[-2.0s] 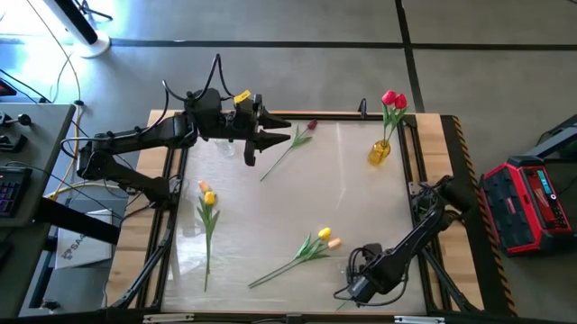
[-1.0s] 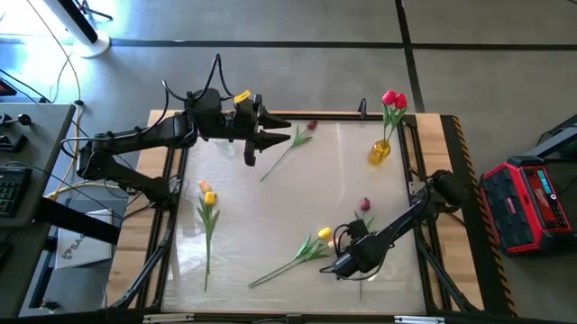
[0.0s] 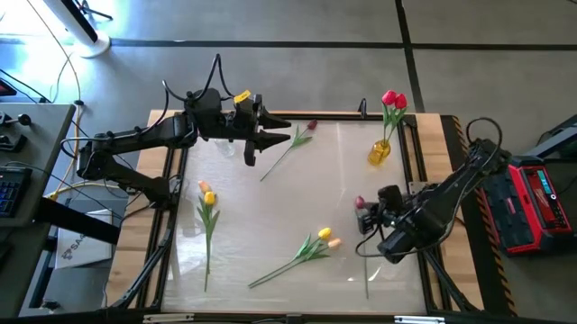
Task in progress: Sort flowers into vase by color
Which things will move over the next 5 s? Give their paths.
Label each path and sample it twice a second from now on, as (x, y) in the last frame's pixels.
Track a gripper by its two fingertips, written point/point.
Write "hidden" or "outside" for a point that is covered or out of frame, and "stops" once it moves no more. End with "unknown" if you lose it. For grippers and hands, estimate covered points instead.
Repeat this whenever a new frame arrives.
dark purple tulip: (363, 240) (362, 240) (362, 240) (362, 240) (364, 228) (373, 192) (390, 154) (397, 131) (397, 123) (401, 116) (398, 119)
robot's right gripper: (366, 204)/(366, 204) (369, 221)/(373, 221) (357, 214)/(363, 214) (357, 216)/(363, 216) (355, 214)/(356, 214) (357, 174)/(357, 174) (377, 129)/(377, 129) (391, 107)/(391, 107) (399, 101)/(399, 101) (406, 92)/(406, 92) (401, 102)/(401, 102)

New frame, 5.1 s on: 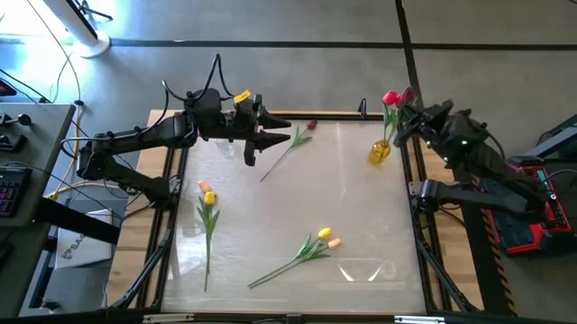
dark purple tulip: (397, 121) (393, 127) (392, 129) (394, 129) (396, 128) (397, 129) (399, 129) (400, 129) (401, 129) (401, 131) (399, 134)
red tulip: (387, 121) (386, 121) (386, 129) (386, 135) stops
red tulip: (394, 122) (394, 123) (395, 127) (395, 131) stops
robot's right gripper: (399, 103)/(399, 103) (393, 113)/(393, 113) (394, 115)/(394, 115) (395, 112)/(397, 111) (393, 111)/(402, 107) (392, 115)/(401, 111) (396, 113)/(405, 109) (403, 110)/(411, 107) (399, 114)/(407, 111) (399, 119)/(407, 115) (397, 121)/(404, 117)

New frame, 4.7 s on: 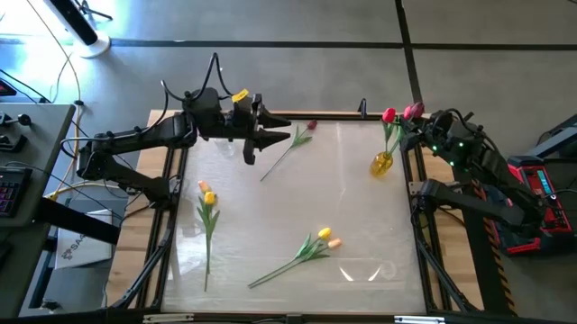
dark purple tulip: (293, 146) (293, 146) (293, 146) (293, 146) (293, 146) (293, 146) (293, 145) (292, 143) (295, 139) (305, 130) (315, 121)
robot's left gripper: (291, 124)/(290, 134) (291, 124)/(290, 134) (293, 124)/(294, 133) (295, 132)/(299, 138) (292, 145)/(298, 149) (279, 154)/(285, 158) (279, 156)/(282, 158) (280, 157)/(280, 157) (284, 149)/(284, 149) (292, 140)/(292, 140) (300, 136)/(300, 136)
robot's right gripper: (399, 119)/(407, 115) (396, 121)/(403, 118) (395, 122)/(403, 119) (395, 122)/(403, 118) (395, 123)/(402, 119) (395, 124)/(402, 120) (394, 124)/(401, 121) (393, 129)/(400, 126) (411, 116)/(418, 113) stops

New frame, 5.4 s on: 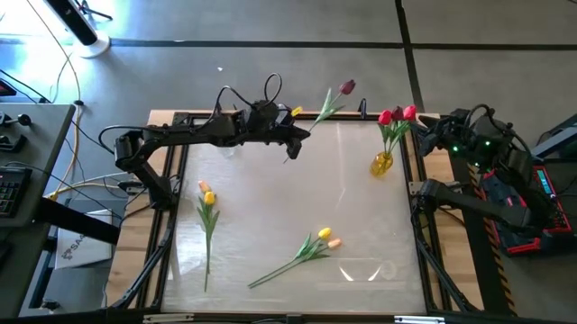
dark purple tulip: (324, 114) (334, 114) (348, 116) (363, 120) (371, 123) (378, 122) (394, 117) (409, 113) (416, 114) (421, 118) (430, 124)
robot's left gripper: (309, 135)/(309, 135) (321, 130)/(321, 130) (335, 134)/(335, 134) (351, 141)/(351, 141) (358, 146)/(358, 146) (358, 146)/(357, 148) (331, 127)/(330, 138) (295, 106)/(295, 118) stops
robot's right gripper: (408, 122)/(417, 117) (404, 123)/(409, 117) (389, 116)/(391, 109) (366, 130)/(366, 119) (360, 135)/(360, 124) (360, 129)/(360, 129) (370, 126)/(370, 126) (390, 117)/(390, 117) (402, 113)/(402, 113) (408, 122)/(408, 122) (429, 132)/(429, 132)

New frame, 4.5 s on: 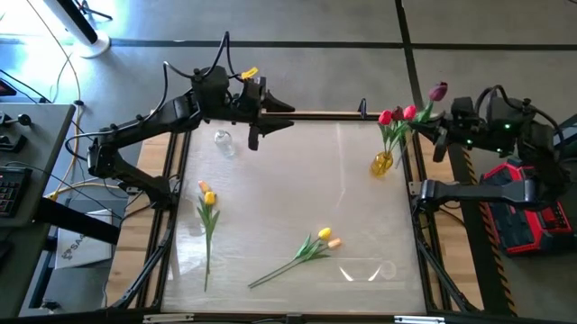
dark purple tulip: (421, 118) (430, 124) (440, 129) (430, 130) (415, 129) (404, 130) (401, 135) (399, 139) stops
robot's right gripper: (408, 122)/(408, 122) (429, 132)/(429, 132) (432, 128)/(432, 128) (410, 125)/(410, 125) (402, 122)/(402, 122) (401, 125)/(401, 125) (398, 133)/(398, 133) (394, 138)/(394, 138) (396, 140)/(396, 140) (396, 139)/(397, 139) (394, 141)/(402, 138)

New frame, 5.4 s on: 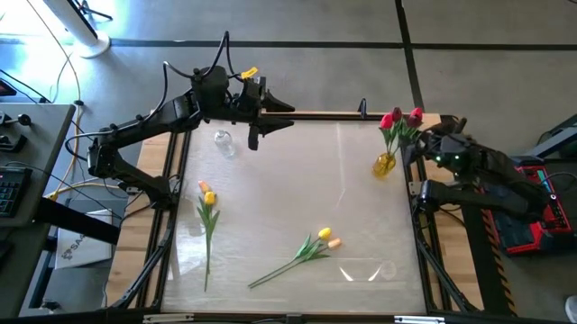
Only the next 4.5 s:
robot's right gripper: (400, 136)/(413, 132) (416, 125)/(430, 120) (429, 112)/(445, 104) (418, 105)/(432, 94) (391, 118)/(399, 104) (369, 121)/(377, 108) (334, 118)/(344, 107) (320, 124)/(330, 112) (323, 126)/(332, 113) (322, 132)/(330, 117)

